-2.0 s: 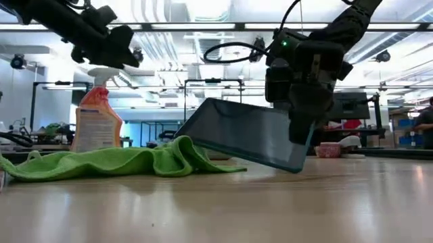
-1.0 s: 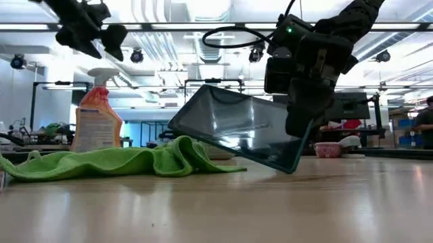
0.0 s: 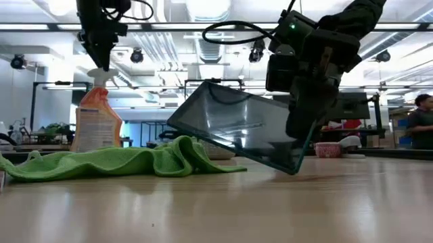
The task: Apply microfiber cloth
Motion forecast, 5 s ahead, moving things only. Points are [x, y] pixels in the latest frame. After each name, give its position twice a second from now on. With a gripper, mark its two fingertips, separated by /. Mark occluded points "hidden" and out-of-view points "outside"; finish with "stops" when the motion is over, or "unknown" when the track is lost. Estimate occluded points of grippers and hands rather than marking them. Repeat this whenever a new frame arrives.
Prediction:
black tablet: [243, 127] [242, 127] [241, 126] [240, 126] [240, 126] [240, 126] [240, 126] [238, 128] [244, 127] [271, 126] [289, 128]
orange spray bottle: [97, 116] [99, 117] [102, 116] [105, 115] [106, 114] [109, 113] [115, 109] [120, 98] [123, 86] [132, 87] [142, 91]
left gripper: [101, 68]/[108, 71] [97, 64]/[109, 70] [98, 70]/[111, 76] [100, 75]/[115, 81] [102, 80]/[116, 86] [105, 82]/[115, 87] [108, 78]/[117, 82] [105, 63]/[115, 65] [100, 43]/[113, 43] [112, 39]/[126, 38] [128, 42]/[142, 40]
right gripper: [293, 137]/[302, 140] [292, 137]/[302, 140] [291, 136]/[301, 140] [291, 136]/[300, 140] [291, 136]/[301, 140] [292, 136]/[301, 140] [292, 136]/[302, 140] [288, 135]/[298, 139] [290, 129]/[300, 132] [312, 123]/[320, 126] [324, 125]/[332, 127]

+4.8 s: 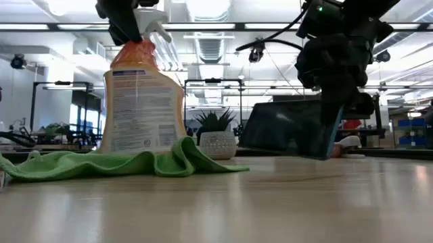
black tablet: [291, 128] [287, 127] [282, 126] [281, 124] [280, 124] [280, 124] [280, 124] [280, 121] [276, 115] [274, 112] [273, 111]
orange spray bottle: [141, 91] [143, 91] [144, 91] [143, 68] [143, 67] [136, 94] [136, 89] [138, 89] [137, 94] stops
green microfiber cloth: [122, 162] [122, 162] [122, 162] [123, 162] [124, 162] [115, 159] [100, 156] [94, 157] stops
left gripper: [127, 43]/[141, 42] [129, 40]/[145, 38] [132, 38]/[149, 34] outside outside [128, 33]/[144, 32] [125, 33]/[141, 33] [129, 30]/[146, 26] [132, 31]/[141, 27] [125, 25]/[131, 24] [122, 27]/[127, 28]
right gripper: [327, 125]/[335, 127] [319, 125]/[328, 127] [312, 126]/[321, 128] [311, 124]/[319, 125] [311, 121]/[319, 123] [310, 121]/[319, 123] [309, 121]/[318, 123] [308, 117]/[317, 119] [302, 110]/[310, 113] [297, 107]/[305, 111] [297, 107]/[305, 111]

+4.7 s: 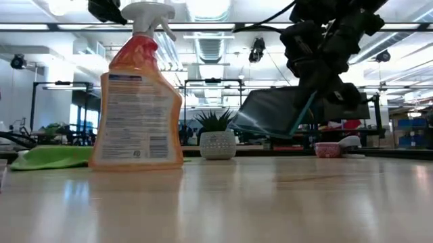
black tablet: [273, 111] [274, 111] [274, 111] [274, 111] [284, 94] [295, 76] [296, 55] [295, 43] [293, 46] [284, 48] [279, 51]
orange spray bottle: [137, 93] [138, 92] [139, 92] [139, 91] [155, 91] [170, 91] [176, 93] [181, 95] [186, 97] stops
left gripper: [120, 22]/[127, 24] [122, 31]/[128, 30] [124, 39]/[129, 37] [127, 47]/[130, 43] [142, 45]/[153, 38] [158, 42]/[175, 33] [166, 48]/[185, 42] [175, 53]/[195, 49] [184, 50]/[200, 45] [176, 48]/[183, 41] [175, 52]/[180, 45]
right gripper: [297, 107]/[305, 111] [296, 107]/[304, 111] [296, 108]/[303, 112] [295, 108]/[302, 112] [305, 91]/[312, 95] [316, 75]/[322, 78] [309, 71]/[315, 75] [304, 70]/[310, 75] [305, 70]/[311, 76] [296, 71]/[303, 76] [294, 74]/[300, 79]

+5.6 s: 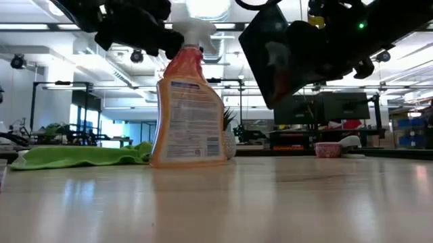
black tablet: [275, 55] [274, 57] [273, 57] [273, 58] [268, 61] [262, 63] [260, 63] [260, 63] [259, 63] stops
orange spray bottle: [189, 99] [193, 98] [199, 99] [204, 96] [205, 96] [202, 96] [201, 93] [194, 92] [200, 93] stops
left gripper: [175, 55]/[184, 38] [210, 46]/[191, 26] [214, 46]/[201, 21] [212, 41]/[203, 14] [205, 45]/[200, 22] [202, 46]/[198, 22] [200, 39]/[194, 9] [187, 50]/[180, 24] [201, 50]/[195, 34] [214, 45]/[205, 22] [221, 52]/[214, 27]
right gripper: [291, 79]/[297, 83] [290, 81]/[296, 85] [289, 81]/[295, 85] [288, 82]/[294, 86] [282, 85]/[288, 89] [276, 88]/[282, 91] stops

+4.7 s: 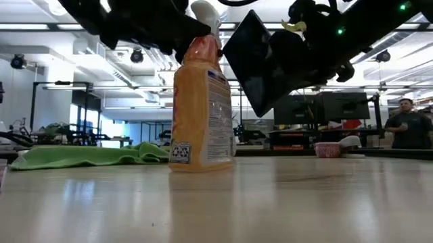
black tablet: [258, 63] [254, 61] [258, 68] [248, 66] [243, 65] [241, 50] [241, 64] [235, 80] [235, 77] stops
left gripper: [221, 53]/[211, 30] [221, 51]/[216, 25] [221, 50]/[216, 25] [221, 50]/[216, 25] [221, 49]/[216, 23] [221, 49]/[216, 23] [222, 48]/[216, 23] [225, 46]/[217, 23] [225, 46]/[217, 23] [225, 45]/[217, 24] [224, 43]/[219, 27]
right gripper: [273, 88]/[279, 91] [274, 87]/[280, 90] [281, 90]/[287, 93] [271, 88]/[277, 90] [263, 89]/[269, 91] [258, 76]/[264, 79] [254, 85]/[259, 88] [248, 99]/[253, 102] [249, 94]/[254, 97] stops

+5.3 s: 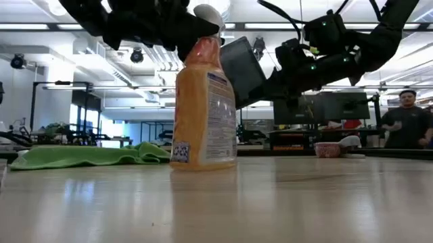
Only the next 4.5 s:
black tablet: [235, 75] [236, 73] [237, 72] [247, 55] [257, 38] [276, 47] [269, 70] [263, 95] [280, 109] [267, 92]
orange spray bottle: [205, 94] [202, 92] [203, 93] [204, 94] [202, 94] [191, 93] [184, 90] [180, 87] [180, 87] [184, 89]
left gripper: [224, 42]/[220, 28] [225, 45]/[218, 24] [225, 47]/[219, 26] [223, 45]/[219, 30] [224, 48]/[217, 29] [216, 48]/[207, 28] [212, 48]/[203, 25] [211, 47]/[202, 23] [211, 48]/[203, 22] [211, 50]/[204, 26]
right gripper: [248, 93]/[253, 97] [248, 90]/[253, 95] [248, 88]/[253, 92] [253, 72]/[258, 76] [263, 57]/[269, 61] [296, 70]/[301, 73] [289, 78]/[293, 82] [280, 83]/[284, 89] [295, 86]/[300, 92] [283, 61]/[290, 68]

